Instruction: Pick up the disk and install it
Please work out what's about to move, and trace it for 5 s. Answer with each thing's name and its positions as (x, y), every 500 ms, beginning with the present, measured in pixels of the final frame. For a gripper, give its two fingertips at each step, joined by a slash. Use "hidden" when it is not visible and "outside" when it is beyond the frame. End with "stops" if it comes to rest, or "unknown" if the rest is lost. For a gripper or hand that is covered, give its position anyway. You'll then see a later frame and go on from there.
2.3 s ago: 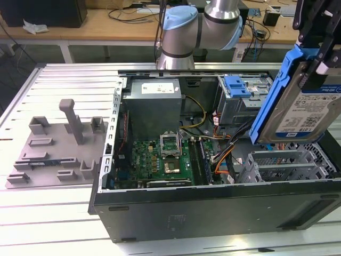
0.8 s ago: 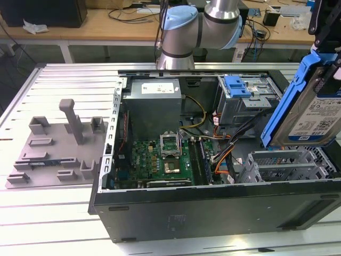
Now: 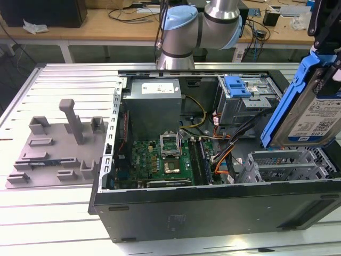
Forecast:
hard disk in blue caddy: (321, 102) (320, 105) (318, 108) (314, 110) (312, 111) (311, 112) (310, 114) (310, 115) (309, 116) stops
gripper: (309, 76)/(321, 89) (309, 77)/(321, 91) (307, 84)/(318, 98) (301, 87)/(311, 100) (300, 88)/(310, 100) (299, 89)/(309, 102) (299, 90)/(309, 103) (298, 91)/(308, 104) (297, 93)/(308, 106) (298, 94)/(308, 107) (298, 96)/(308, 109)

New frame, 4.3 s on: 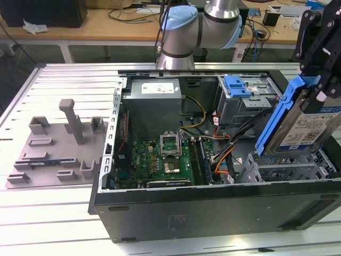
hard disk in blue caddy: (309, 117) (308, 118) (308, 119) (307, 121) (306, 121) (305, 122) (305, 123) (304, 124) stops
gripper: (297, 94)/(307, 106) (298, 96)/(308, 109) (297, 97)/(307, 110) (296, 98)/(306, 111) (296, 99)/(305, 112) (295, 100)/(304, 113) (295, 101)/(304, 114) (294, 102)/(303, 115) (293, 103)/(302, 116) stops

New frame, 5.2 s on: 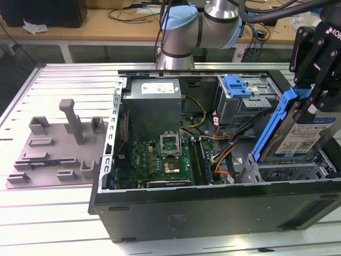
hard disk in blue caddy: (302, 126) (301, 128) (301, 129) (300, 130) (300, 130) (300, 130) (300, 131) (302, 128) (306, 123) (309, 119) (313, 113)
gripper: (292, 105)/(301, 118) (292, 106)/(300, 119) (291, 107)/(299, 120) (290, 109)/(298, 122) (289, 110)/(298, 123) (289, 110)/(297, 123) (289, 110)/(297, 123) (291, 107)/(299, 120) (295, 101)/(304, 114) (297, 96)/(307, 109) (300, 90)/(310, 103)

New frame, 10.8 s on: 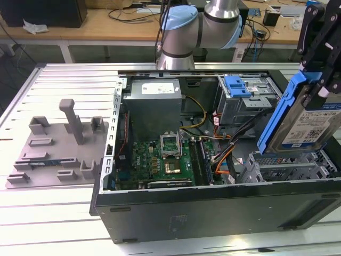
hard disk in blue caddy: (312, 114) (312, 114) (312, 114) (311, 115) (310, 116) (310, 117) (309, 118) (308, 119) (308, 120) stops
gripper: (299, 90)/(309, 103) (299, 91)/(309, 103) (299, 91)/(309, 104) (299, 92)/(309, 105) (298, 93)/(308, 106) (298, 94)/(307, 107) (297, 95)/(307, 108) (296, 97)/(306, 110) (296, 98)/(305, 111) stops

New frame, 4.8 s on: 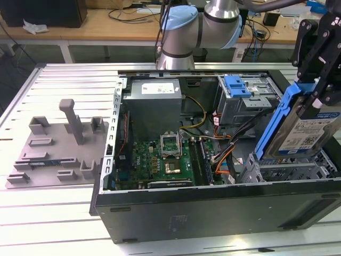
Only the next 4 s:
hard disk in blue caddy: (307, 122) (307, 123) (306, 125) (306, 126) (306, 128) (305, 129) (304, 131) (304, 134) (303, 136)
gripper: (295, 100)/(304, 113) (295, 101)/(304, 114) (295, 102)/(304, 115) (294, 104)/(304, 117) (294, 106)/(303, 119) (293, 108)/(302, 121) (292, 110)/(301, 123) (292, 113)/(301, 126) (291, 115)/(300, 128)

